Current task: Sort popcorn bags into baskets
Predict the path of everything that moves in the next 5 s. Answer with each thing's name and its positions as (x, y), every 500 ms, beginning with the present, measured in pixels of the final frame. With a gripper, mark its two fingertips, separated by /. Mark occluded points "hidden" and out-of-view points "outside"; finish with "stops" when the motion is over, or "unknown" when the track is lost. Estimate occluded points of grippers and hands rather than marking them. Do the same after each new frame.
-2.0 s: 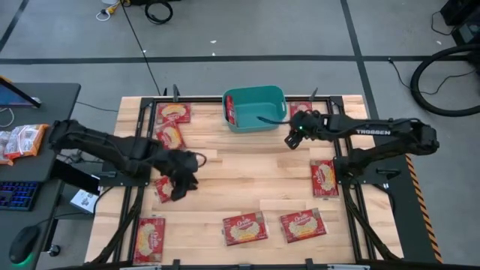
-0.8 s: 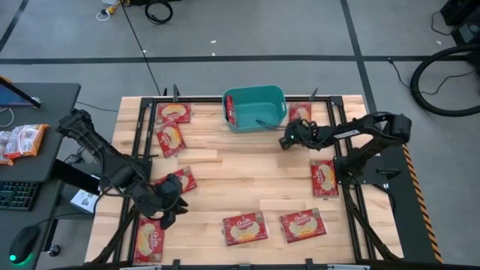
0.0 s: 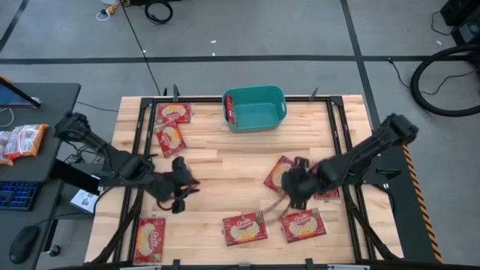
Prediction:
red popcorn bag: (283, 174) (283, 174) (282, 174) (281, 171) (279, 169) (275, 162) (268, 147) (260, 132) (266, 112) (274, 110) (275, 110)
robot's left gripper: (200, 183)/(201, 190) (220, 180)/(220, 186) (218, 175)/(217, 181) (195, 153)/(195, 158) (187, 126)/(189, 132) (184, 118)/(187, 122) (179, 120)/(182, 125) (186, 126)/(188, 131) (187, 133)/(190, 138) (186, 140)/(188, 144) (181, 150)/(183, 155)
robot's right gripper: (288, 190)/(288, 182) (285, 199)/(293, 198) (283, 190)/(295, 192) (281, 183)/(291, 186) (285, 175)/(293, 178) (284, 169)/(290, 170) (285, 170)/(286, 170) (275, 135)/(275, 135) (270, 103)/(270, 103) (275, 101)/(275, 101) (275, 101)/(276, 101)

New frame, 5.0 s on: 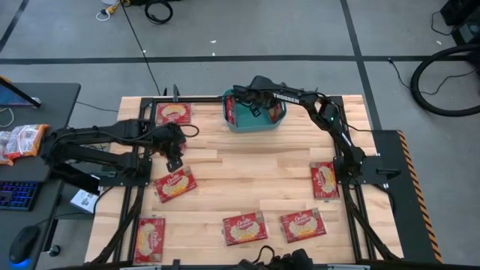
red popcorn bag: (324, 179) (324, 179) (324, 179) (324, 179) (324, 179) (324, 179) (324, 179) (324, 179) (324, 179) (325, 179) (294, 186)
robot's left gripper: (181, 150)/(183, 155) (183, 150)/(186, 155) (183, 150)/(185, 155) (177, 153)/(179, 158) (179, 152)/(182, 156) (181, 151)/(183, 156) (186, 147)/(189, 151) (193, 143)/(195, 148) (193, 147)/(195, 152) (194, 149)/(195, 154) (203, 152)/(203, 157)
robot's right gripper: (275, 101)/(276, 101) (278, 107)/(278, 107) (278, 105)/(278, 105) (281, 102)/(282, 101) (280, 108)/(281, 107) (280, 102)/(282, 101) (272, 115)/(278, 110) (297, 178)/(306, 172) (312, 187)/(322, 182) (314, 188)/(321, 184) (301, 183)/(301, 182)

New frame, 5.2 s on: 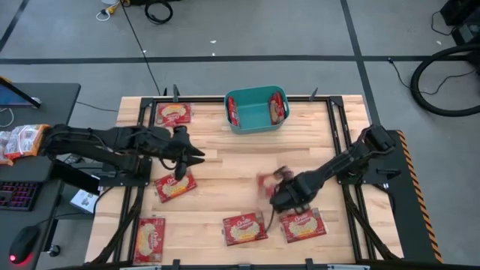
red popcorn bag: (273, 191) (266, 194) (266, 194) (264, 193) (262, 191) (260, 189) (257, 189) (253, 188) (247, 183) (249, 164) (264, 128)
robot's left gripper: (205, 155)/(206, 160) (205, 162)/(205, 168) (204, 155)/(204, 160) (204, 152)/(204, 157) (203, 159)/(202, 163) (192, 173)/(191, 177) (182, 168)/(182, 173) (191, 163)/(192, 168) (186, 161)/(187, 166) (182, 157)/(184, 162) (201, 141)/(203, 146)
robot's right gripper: (286, 192)/(285, 191) (272, 188)/(272, 188) (267, 189)/(266, 189) (277, 213)/(279, 211) (274, 208)/(282, 209) (269, 195)/(275, 196) (262, 187)/(268, 188) (261, 191)/(267, 192) (256, 188)/(257, 188) (255, 161)/(255, 161) (278, 104)/(278, 104)

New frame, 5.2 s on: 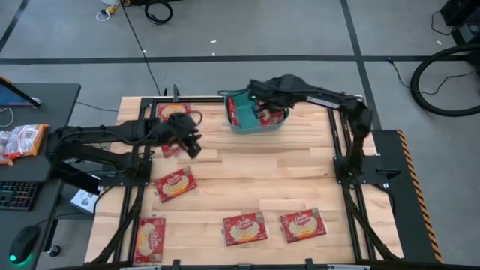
red popcorn bag: (270, 113) (271, 113) (271, 112) (272, 114) (272, 116) (272, 116) (270, 117) (259, 119) stops
robot's left gripper: (199, 131)/(202, 135) (196, 125)/(199, 129) (193, 128)/(196, 132) (194, 136)/(197, 140) (188, 138)/(191, 142) (183, 138)/(186, 142) (181, 136)/(184, 140) (178, 144)/(180, 148) (179, 174)/(180, 179) (189, 206)/(190, 212) (170, 230)/(170, 236)
robot's right gripper: (274, 106)/(274, 106) (270, 103)/(270, 103) (273, 101)/(273, 101) (276, 112)/(276, 112) (276, 114)/(276, 113) (276, 113)/(276, 112) (276, 113)/(277, 112) (269, 113)/(272, 112) (248, 189)/(250, 186) (257, 253)/(257, 249) (245, 228)/(243, 217)

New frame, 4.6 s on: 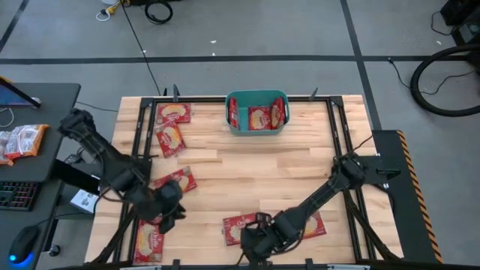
red popcorn bag: (245, 228) (245, 229) (244, 230) (244, 231) (237, 186) (236, 145) (244, 128) (253, 111) (249, 111) (246, 111) (244, 111)
robot's left gripper: (185, 212)/(186, 218) (167, 231)/(167, 237) (164, 217)/(164, 223) (167, 211)/(167, 217) (186, 168)/(189, 173) (196, 124)/(200, 128) (204, 120)/(207, 124) (219, 118)/(221, 123) (228, 124)/(229, 129) (234, 123)/(235, 128) (235, 127)/(236, 132)
robot's right gripper: (254, 250)/(255, 243) (246, 224)/(244, 214) (247, 223)/(246, 213) (247, 226)/(244, 219) (244, 205)/(244, 204) (272, 117)/(272, 117) (270, 107)/(270, 107) (264, 115)/(264, 115) (257, 115)/(257, 115) (260, 111)/(260, 111) (247, 115)/(248, 115)

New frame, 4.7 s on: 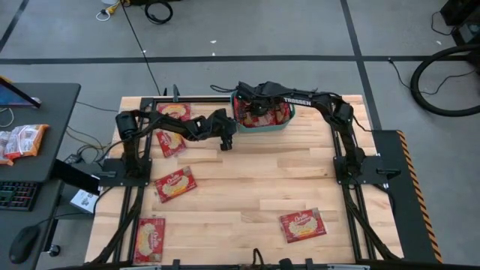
robot's left gripper: (236, 127)/(237, 132) (234, 126)/(235, 131) (230, 125)/(232, 130) (231, 122)/(233, 127) (230, 117)/(231, 122) (221, 110)/(223, 115) (222, 108)/(224, 112) (227, 110)/(229, 114) (232, 118)/(234, 122) stops
robot's right gripper: (254, 114)/(254, 114) (241, 114)/(241, 114) (237, 115)/(242, 113) (234, 117)/(238, 116) (233, 114)/(238, 113) (248, 107)/(254, 105) (267, 115)/(273, 113) (267, 113)/(272, 110) (270, 114)/(274, 111) (270, 118)/(271, 118) (262, 112)/(262, 111)

